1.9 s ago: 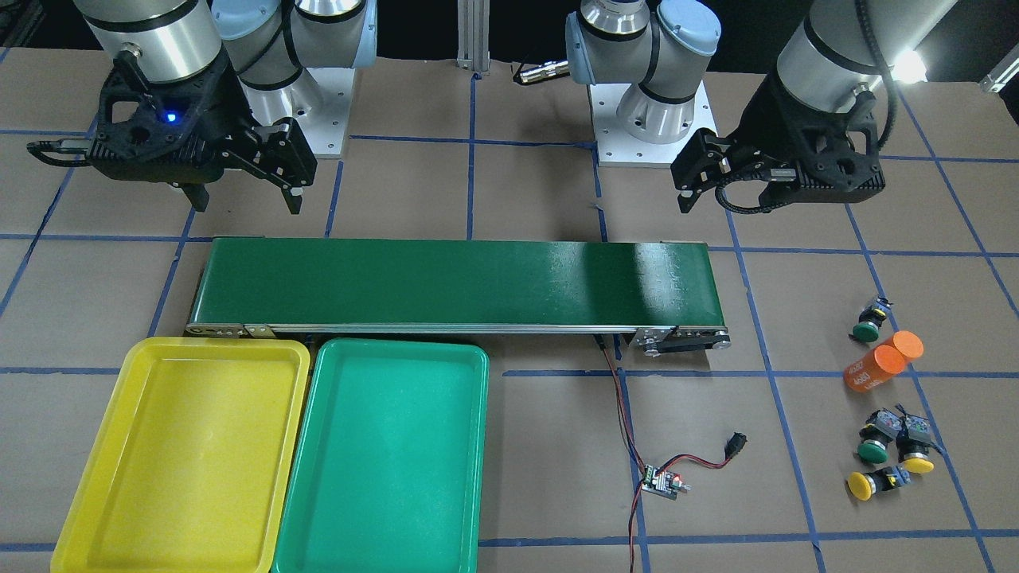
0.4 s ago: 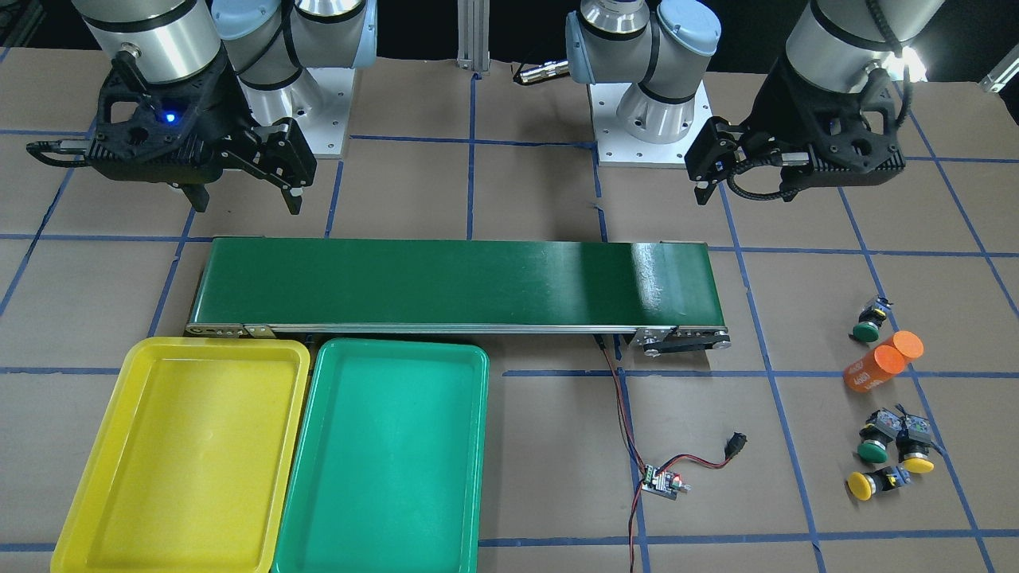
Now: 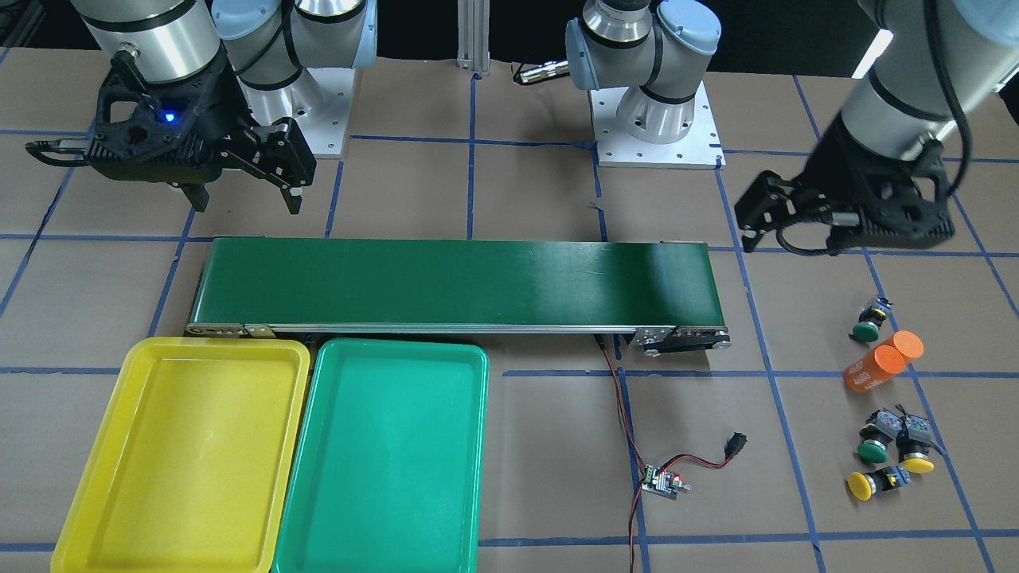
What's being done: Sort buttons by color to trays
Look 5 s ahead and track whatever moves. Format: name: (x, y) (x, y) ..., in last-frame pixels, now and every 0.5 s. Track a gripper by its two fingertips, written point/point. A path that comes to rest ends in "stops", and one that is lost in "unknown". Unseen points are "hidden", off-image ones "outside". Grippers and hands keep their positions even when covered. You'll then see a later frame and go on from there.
orange cylinder with white print: (872, 369) (872, 369) (872, 369) (872, 369) (872, 369) (871, 365) (833, 341) (764, 302) (696, 263) (674, 266) (653, 270)
robot's left gripper: (823, 249)/(746, 245) (893, 321)/(822, 308) (936, 369)/(870, 344) (930, 395)/(871, 362) (907, 386)/(855, 355) (889, 374)/(860, 357) (862, 333)/(833, 320) (764, 264)/(733, 257) (684, 260)/(653, 260) (672, 270)/(641, 271) (702, 273)/(644, 275)

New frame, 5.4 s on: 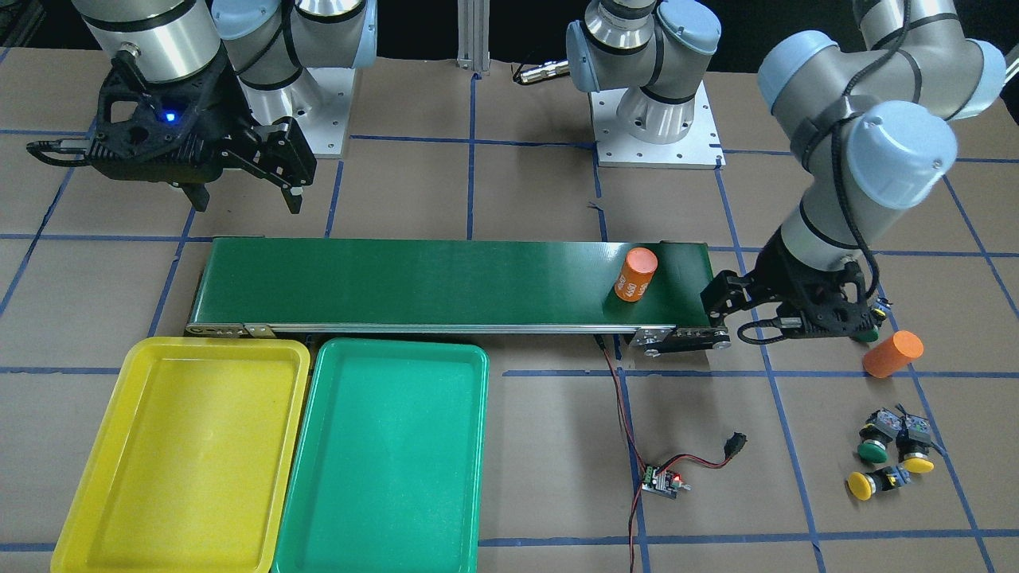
orange cylinder with white print: (635, 274) (623, 274) (611, 274) (601, 274) (590, 274) (580, 274) (564, 274) (552, 273) (540, 273) (529, 272) (516, 272)
robot's left gripper: (775, 318)/(712, 320) (889, 406)/(826, 407) (930, 478)/(870, 481) (930, 491)/(872, 494) (924, 492)/(868, 497) (928, 491)/(873, 498) (925, 490)/(870, 498) (907, 491)/(854, 497) (913, 492)/(859, 497) (912, 490)/(858, 495) (898, 486)/(846, 492)

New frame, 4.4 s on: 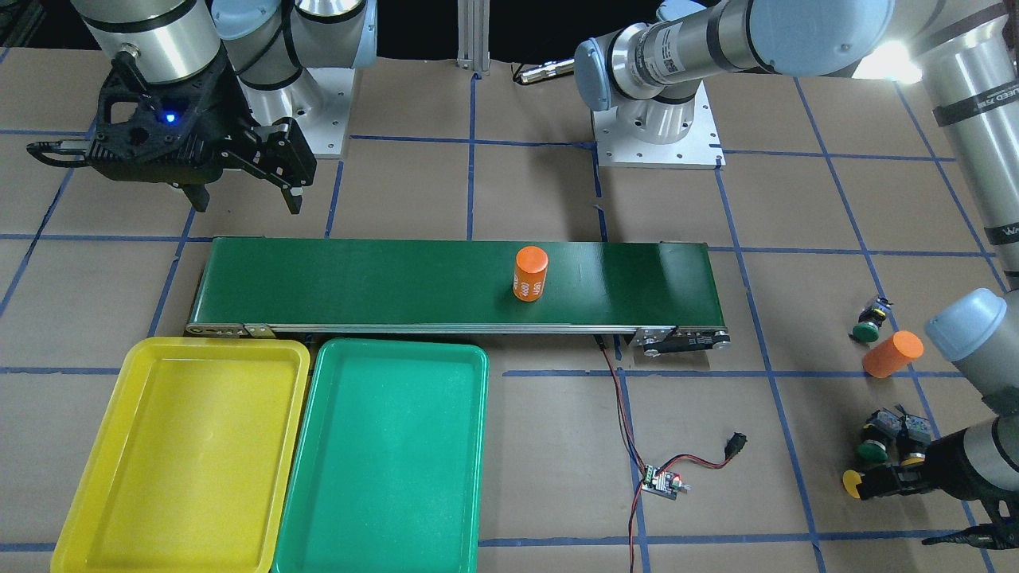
orange cylinder with white print: (530, 272) (518, 272) (506, 272) (493, 272) (481, 272) (468, 272) (458, 272) (447, 272) (434, 272) (422, 272) (411, 272)
yellow push button: (871, 481) (861, 472) (852, 463) (832, 445) (744, 372) (655, 298) (636, 288) (629, 289) (618, 290) (606, 290) (596, 290)
robot's left gripper: (914, 490)/(860, 496) (901, 489)/(849, 494) (889, 474)/(844, 479) (847, 447)/(797, 445) (721, 330)/(672, 322) (666, 284)/(621, 278) (664, 287)/(614, 282) (715, 296)/(656, 294) (862, 352)/(802, 355) (965, 369)/(907, 365) (945, 372)/(893, 367)

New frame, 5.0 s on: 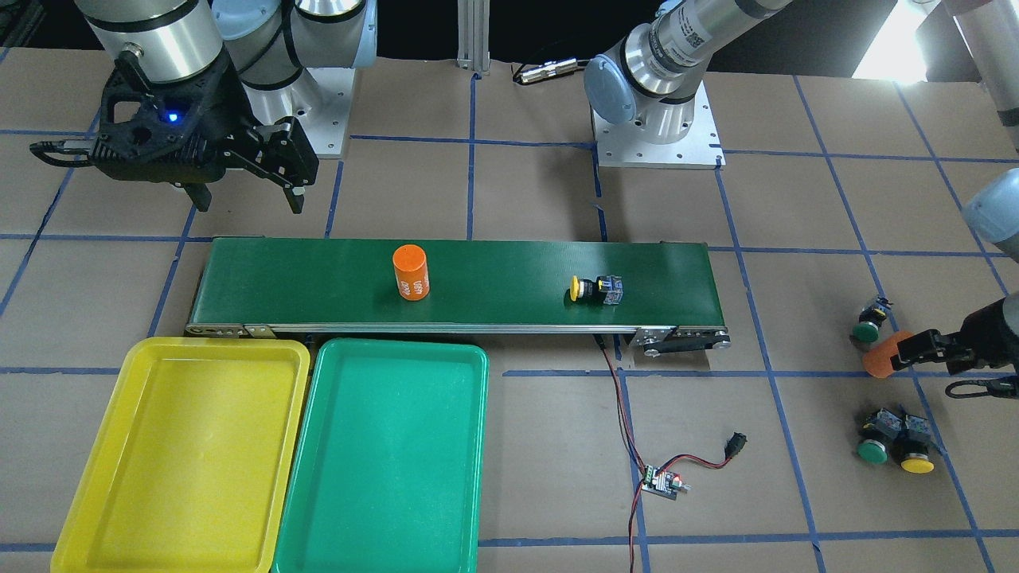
orange cylinder with white print: (411, 272) (399, 272) (387, 272) (376, 272) (365, 272) (354, 272) (343, 271) (332, 271) (322, 271) (313, 271) (305, 272)
plain orange cylinder: (893, 353) (884, 337) (874, 320) (851, 302) (742, 274) (670, 260) (652, 264) (634, 268) (625, 269) (616, 269) (608, 269)
yellow push button: (596, 290) (584, 290) (573, 290) (562, 290) (552, 290) (542, 290) (531, 290) (521, 290) (511, 290) (502, 289) (493, 288)
robot's left gripper: (945, 372)/(893, 367) (916, 361)/(874, 357) (907, 344)/(882, 341) (864, 296)/(837, 293) (733, 251)/(704, 248) (673, 253)/(643, 252) (668, 262)/(632, 261) (723, 268)/(665, 268) (806, 287)/(750, 289) (857, 316)/(806, 320) (884, 330)/(835, 335)
robot's right gripper: (296, 207)/(211, 205) (296, 207)/(211, 205) (297, 205)/(212, 202) (296, 201)/(211, 199) (309, 222)/(229, 220) (304, 227)/(230, 222) (327, 209)/(262, 231) (318, 210)/(277, 251) (315, 216)/(290, 261) (318, 229)/(306, 278) (316, 241)/(306, 289)

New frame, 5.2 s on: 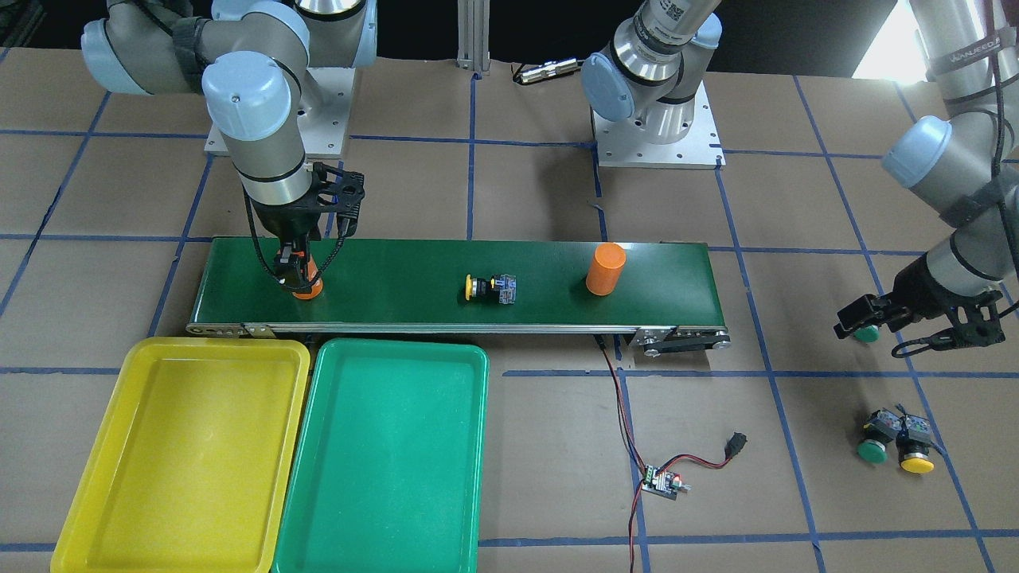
orange cylinder with white print: (303, 272) (286, 271) (269, 271) (258, 271) (247, 271) (242, 270) (230, 270) (218, 269) (204, 272) (188, 286) (172, 299)
plain orange cylinder: (605, 269) (592, 269) (580, 269) (568, 268) (557, 268) (553, 267) (541, 267) (529, 267) (517, 267) (502, 267) (488, 267)
yellow push button: (490, 288) (478, 288) (465, 288) (453, 288) (441, 288) (436, 288) (425, 288) (413, 288) (401, 288) (386, 288) (371, 288)
green push button: (871, 320) (871, 320) (871, 320) (871, 320) (871, 320) (861, 318) (786, 306) (710, 294) (649, 285) (628, 288) (607, 290)
robot's left gripper: (886, 330)/(839, 334) (886, 329)/(839, 333) (891, 326)/(843, 327) (905, 319)/(856, 313) (894, 320)/(849, 307) (878, 321)/(860, 315) (829, 326)/(810, 315) (683, 293)/(671, 277) (652, 296)/(634, 268) (779, 336)/(732, 291) (904, 404)/(842, 362)

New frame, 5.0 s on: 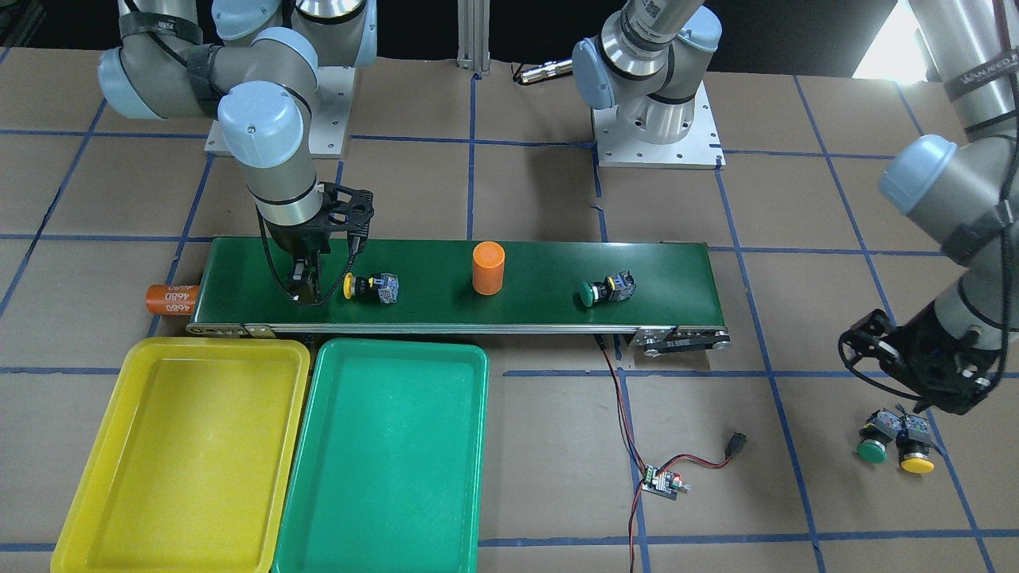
plain orange cylinder: (487, 267) (475, 267) (464, 267) (452, 267) (440, 267) (429, 266) (417, 266) (405, 266) (393, 266) (382, 266) (370, 266)
yellow push button: (371, 288) (359, 288) (348, 288) (334, 290) (317, 296) (300, 302) (256, 346) (207, 397) (184, 420) stops
green push button: (607, 290) (595, 290) (583, 290) (572, 290) (561, 290) (549, 290) (538, 290) (527, 290) (516, 289) (505, 289) (494, 288)
green push button: (877, 436) (877, 436) (877, 436) (876, 436) (874, 434) (871, 433) (800, 385) (716, 329) (664, 301) (639, 295) (614, 288)
robot's left gripper: (906, 405)/(844, 364) (948, 442)/(887, 407) (904, 439)/(851, 402) (893, 444)/(842, 405) (891, 450)/(839, 411) (872, 442)/(843, 421) (849, 422)/(827, 404) (744, 343)/(729, 323) (633, 297)/(628, 277) (624, 298)/(621, 274) (704, 320)/(683, 276)
robot's right gripper: (325, 254)/(317, 302) (325, 254)/(317, 302) (325, 254)/(317, 302) (325, 255)/(317, 302) (323, 265)/(318, 297) (305, 286)/(302, 304) (208, 362)/(201, 383) (174, 409)/(167, 433) (184, 352)/(168, 413) (213, 271)/(203, 326) (264, 238)/(261, 288)

